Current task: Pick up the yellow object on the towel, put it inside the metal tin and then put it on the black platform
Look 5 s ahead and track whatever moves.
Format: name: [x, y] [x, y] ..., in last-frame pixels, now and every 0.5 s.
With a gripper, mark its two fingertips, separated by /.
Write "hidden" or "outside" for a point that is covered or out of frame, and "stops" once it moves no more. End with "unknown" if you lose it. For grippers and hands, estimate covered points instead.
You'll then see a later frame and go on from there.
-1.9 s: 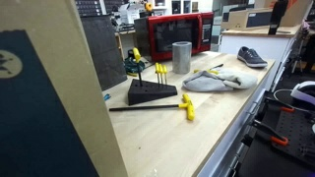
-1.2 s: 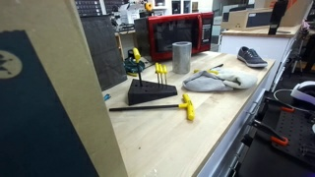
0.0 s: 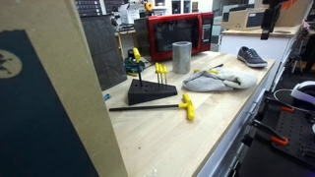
gripper: [268, 32]/[264, 39] [257, 41]/[250, 48] [248, 49]/[237, 54] [236, 51]/[222, 54] [227, 52]/[211, 56] [215, 57]/[201, 62] [213, 59]/[201, 65] [212, 61]/[201, 67] [213, 61]/[202, 67] [209, 66]/[198, 71] [203, 71]/[196, 74]

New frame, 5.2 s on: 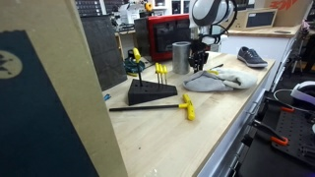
yellow T-handle hex key: [209, 70] [210, 70] [214, 66] [215, 63] [211, 50] [205, 35] [195, 23] [186, 14] [182, 14] [185, 21] [185, 19]
gripper: [201, 72]/[196, 74] [200, 72]/[198, 73] [205, 68]/[202, 69] [206, 64]/[203, 64] [202, 49]/[199, 49] [195, 33]/[192, 32] [186, 19]/[183, 17] [176, 7]/[173, 3] [172, 2]/outside [178, 16]/[175, 12] [178, 11]/[176, 7]

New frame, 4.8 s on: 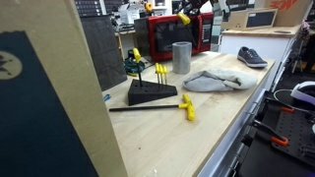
yellow T-handle hex key: [187, 25] [182, 12] [169, 8] [168, 11] [168, 12] [173, 19] [177, 29] [178, 36] [179, 45] stops
gripper: [179, 18]/[177, 14] [173, 0]/outside outside [161, 3]/outside [162, 6]/[160, 1] [166, 9]/[164, 4] [171, 23]/[169, 19] [174, 28]/[172, 24] [183, 39]/[179, 34] [196, 43]/[186, 33] [199, 41]/[186, 34]

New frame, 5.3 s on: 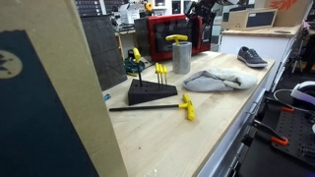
gripper: [200, 32]/[187, 27] [198, 26]/[185, 21] [194, 30]/[181, 27] [185, 32]/[173, 32] [183, 35]/[171, 36] [183, 38]/[174, 41] [180, 40]/[177, 42] [180, 40]/[177, 42] [182, 36]/[176, 41] [177, 38]/[175, 40] [177, 37]/[175, 39]

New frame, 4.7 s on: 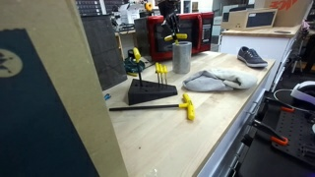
yellow T-handle hex key: [177, 44] [176, 38] [178, 25] [176, 12] [161, 5] [154, 2] [156, 5] [148, 9] [133, 13] [118, 16] [108, 20]
gripper: [177, 38]/[175, 40] [177, 31]/[174, 33] [180, 18]/[177, 19] [178, 5]/[174, 5] outside outside outside outside [135, 3]/[130, 2] [119, 6]/[113, 4] [106, 8]/[99, 6]

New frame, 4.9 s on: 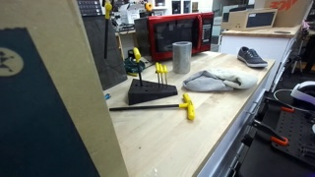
yellow T-handle hex key: [107, 19] [109, 23] [114, 28] [122, 32] [128, 35] [131, 36] [133, 39] [133, 43] [133, 44] [132, 45] [132, 47]
gripper: [110, 9]/[103, 6] [105, 11]/[98, 9] [117, 19]/[110, 18] [123, 22]/[116, 21] [130, 25]/[123, 25] [132, 27]/[126, 27] [134, 29]/[128, 30] [134, 32]/[128, 33] [130, 32]/[124, 32] [132, 35]/[126, 35] [132, 36]/[126, 37]

